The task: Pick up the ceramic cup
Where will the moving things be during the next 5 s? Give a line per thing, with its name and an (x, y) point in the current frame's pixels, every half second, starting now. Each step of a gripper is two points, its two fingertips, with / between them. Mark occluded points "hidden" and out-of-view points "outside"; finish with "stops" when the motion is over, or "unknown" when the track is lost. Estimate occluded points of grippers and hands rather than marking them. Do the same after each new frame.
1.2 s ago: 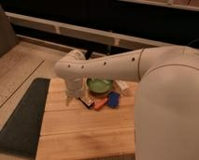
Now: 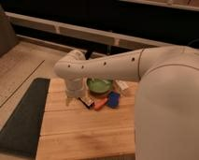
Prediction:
robot's right gripper: (69, 106)/(88, 104) (69, 106)/(88, 104) (69, 106)/(88, 104) (70, 86)/(87, 80) (69, 72)/(85, 63) (78, 72)/(93, 65) (74, 73)/(88, 67) (73, 77)/(87, 72) (73, 81)/(86, 76) (73, 82)/(85, 77) (75, 84)/(79, 83)

